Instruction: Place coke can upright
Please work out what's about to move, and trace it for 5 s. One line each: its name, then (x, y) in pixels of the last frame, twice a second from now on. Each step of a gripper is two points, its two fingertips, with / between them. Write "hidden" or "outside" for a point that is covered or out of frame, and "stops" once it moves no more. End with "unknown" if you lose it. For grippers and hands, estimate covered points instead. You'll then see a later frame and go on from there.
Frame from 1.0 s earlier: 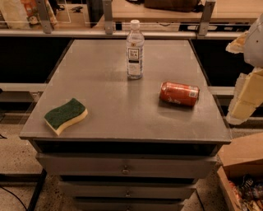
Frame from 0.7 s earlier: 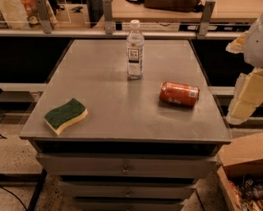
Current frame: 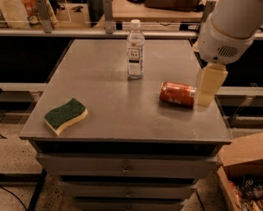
red coke can: (180, 94) (180, 94) (180, 94) (180, 94) (179, 94) (179, 94) (180, 91) (185, 79) (184, 75) (176, 79) (172, 79)
robot gripper: (201, 108)/(194, 47) (179, 108)/(177, 54) (168, 109)/(168, 61) (166, 112)/(167, 66) (165, 110)/(167, 74) (164, 106)/(167, 82) (164, 99)/(167, 81) (168, 84)/(171, 69) (167, 78)/(170, 63) (162, 78)/(165, 65) (160, 76)/(164, 64)

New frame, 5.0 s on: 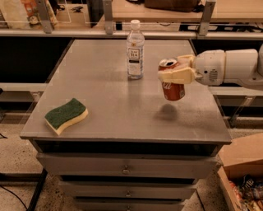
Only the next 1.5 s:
red coke can: (172, 79) (170, 80) (171, 83) (172, 84)
robot gripper: (160, 76)/(164, 64) (161, 77)/(164, 65) (162, 79)/(165, 68) (162, 81)/(166, 69)

